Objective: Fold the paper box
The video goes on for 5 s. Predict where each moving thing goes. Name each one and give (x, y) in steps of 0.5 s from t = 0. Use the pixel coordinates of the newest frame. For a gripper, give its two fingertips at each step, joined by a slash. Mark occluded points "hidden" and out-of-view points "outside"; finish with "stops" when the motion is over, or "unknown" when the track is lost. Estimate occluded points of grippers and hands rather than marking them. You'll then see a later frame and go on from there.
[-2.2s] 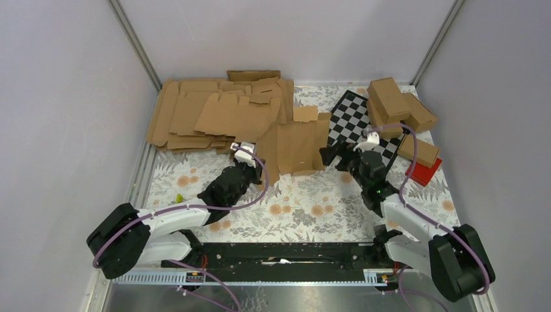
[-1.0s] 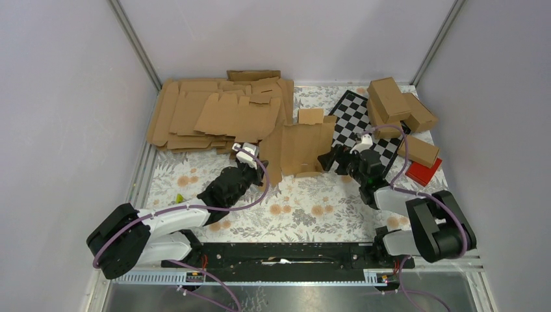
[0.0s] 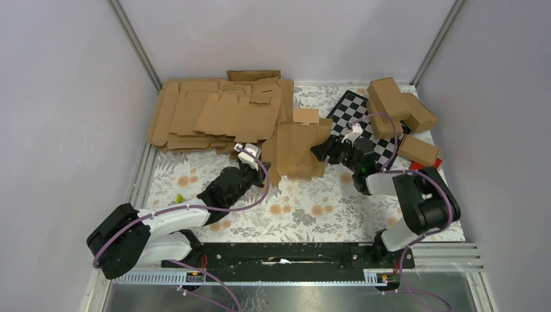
brown cardboard box blank: (296, 148) (300, 152) (300, 154) (298, 155) (298, 155) (298, 157) (300, 160) (301, 159) stops
robot's left gripper: (270, 163)/(270, 163) (274, 166)/(274, 166) (275, 166)/(275, 166) (276, 166)/(276, 166) (281, 169)/(281, 170) (283, 170)/(283, 170) (279, 168)/(279, 168) (275, 165)/(275, 165) (274, 166)/(274, 166) (273, 165)/(273, 165) (269, 164)/(269, 164)
robot's right gripper: (311, 148)/(322, 148) (308, 157)/(321, 155) (301, 169)/(320, 163) (295, 182)/(314, 171) (295, 182)/(314, 171) (296, 177)/(316, 168) (298, 170)/(318, 166) (301, 167)/(321, 168) (311, 176)/(331, 177) (318, 173)/(340, 174) (327, 173)/(348, 179)

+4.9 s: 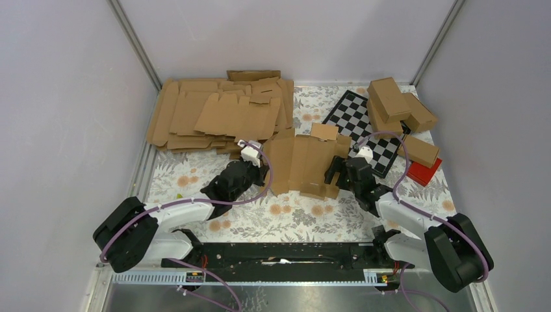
brown cardboard box blank: (306, 162) (301, 153) (295, 147) (291, 143) (285, 139) (298, 131) (307, 136) (309, 131) (309, 132) (310, 149) (313, 156)
robot's left gripper: (269, 165)/(269, 165) (271, 163)/(271, 163) (271, 161)/(271, 161) (274, 156)/(274, 156) (278, 154)/(278, 154) (278, 150)/(278, 150) (278, 158)/(278, 158) (276, 156)/(276, 156) (282, 154)/(282, 154) (285, 169)/(285, 169) (285, 176)/(285, 177)
robot's right gripper: (327, 173)/(348, 178) (324, 172)/(341, 175) (320, 166)/(339, 166) (324, 163)/(343, 167) (325, 154)/(336, 168) (332, 145)/(334, 158) (342, 141)/(337, 150) (342, 143)/(342, 144) (337, 156)/(338, 157) (334, 171)/(335, 172) (335, 182)/(335, 182)

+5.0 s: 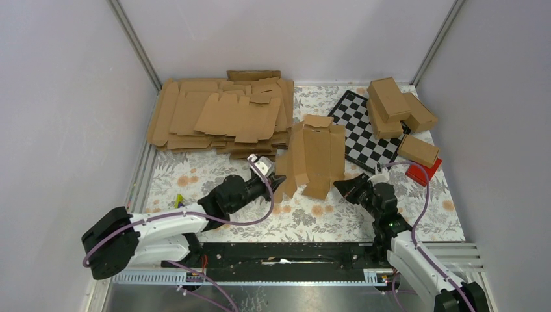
brown cardboard box blank: (313, 157) (314, 159) (321, 159) (322, 161) (323, 162) (325, 162) (327, 162) (327, 162) (327, 162) (325, 162) (322, 162)
robot's left gripper: (285, 176)/(285, 176) (285, 177)/(285, 177) (291, 178)/(291, 178) (297, 186)/(297, 186) (302, 187)/(302, 187) (301, 187)/(302, 187) (300, 186)/(300, 186) (300, 185)/(300, 185) (300, 184)/(300, 185) (301, 186)/(301, 186) (303, 188)/(303, 188)
robot's right gripper: (335, 182)/(336, 182) (334, 188)/(335, 188) (336, 184)/(338, 185) (336, 185)/(336, 186) (332, 187)/(332, 189) (332, 183)/(335, 189) (335, 179)/(346, 189) (338, 178)/(356, 186) (330, 171)/(348, 176) (325, 172)/(339, 172) (319, 177)/(334, 175)

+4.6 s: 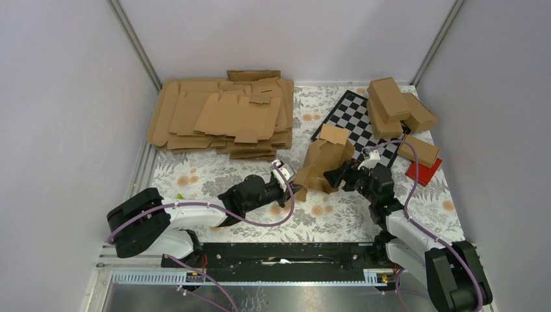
brown cardboard box blank: (325, 162) (321, 162) (321, 163) (318, 165) (318, 166) (321, 167) (325, 169) (326, 172) (326, 174) (322, 172) (321, 174)
robot's left gripper: (302, 186)/(302, 186) (303, 188)/(303, 188) (300, 184)/(300, 184) (301, 188)/(301, 188) (304, 186)/(304, 186) (315, 186)/(315, 187) (328, 188)/(328, 188) (334, 187)/(334, 187) (333, 184)/(333, 184) (317, 177)/(317, 177) (313, 178)/(313, 178)
robot's right gripper: (324, 173)/(338, 172) (318, 179)/(333, 177) (317, 180)/(335, 177) (314, 182)/(332, 179) (314, 184)/(333, 181) (314, 185)/(332, 184) (314, 186)/(332, 185) (314, 187)/(331, 187) (313, 187)/(331, 188) (314, 185)/(332, 186) (314, 193)/(330, 192)

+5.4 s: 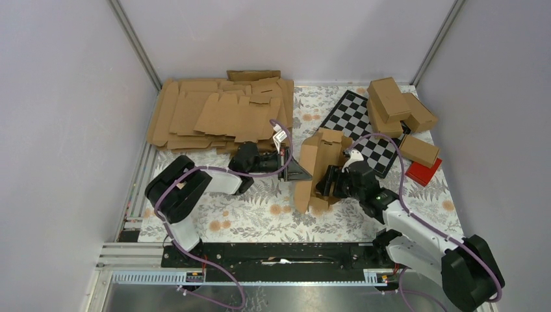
brown cardboard box blank: (321, 170) (319, 169) (308, 165) (305, 165) (303, 166) (302, 167) (301, 167) (300, 163) (300, 160) (305, 157) (303, 164)
robot's left gripper: (312, 176)/(312, 176) (314, 186)/(314, 186) (299, 189)/(299, 189) (297, 191)/(297, 191) (297, 191)/(297, 191) (298, 193)/(298, 193) (298, 193)/(299, 195) (286, 190)/(287, 191) (271, 189)/(280, 195) (283, 164)/(283, 164) (276, 174)/(276, 174)
robot's right gripper: (317, 186)/(331, 186) (317, 170)/(331, 171) (315, 172)/(329, 172) (301, 186)/(320, 178) (301, 196)/(317, 187) (299, 192)/(314, 186) (300, 190)/(315, 186) (302, 189)/(317, 185) (303, 189)/(318, 184) (303, 187)/(318, 183) (303, 182)/(324, 178)

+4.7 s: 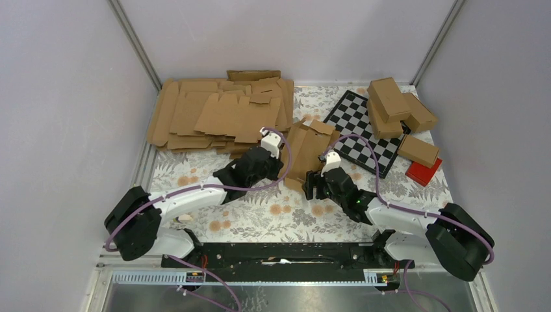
brown cardboard box blank: (307, 156) (301, 171) (300, 165) (298, 163) (296, 164) (294, 165) (294, 165) (294, 165) (292, 164) (289, 164) (286, 163)
robot's left gripper: (282, 163)/(282, 163) (276, 182)/(276, 182) (268, 178)/(277, 184) (255, 146)/(274, 150) (272, 99)/(290, 118) (285, 126)/(295, 144) (279, 131)/(290, 149) (279, 131)/(286, 143) (287, 137)/(287, 137) (286, 139)/(286, 139) (268, 148)/(268, 148)
robot's right gripper: (303, 186)/(320, 181) (310, 168)/(330, 169) (330, 161)/(330, 161) (330, 163)/(330, 163) (327, 165)/(327, 165) (327, 165)/(327, 165) (327, 165)/(327, 165) (327, 165)/(327, 165) (322, 165)/(331, 162) (308, 173)/(329, 165) (304, 177)/(324, 169)

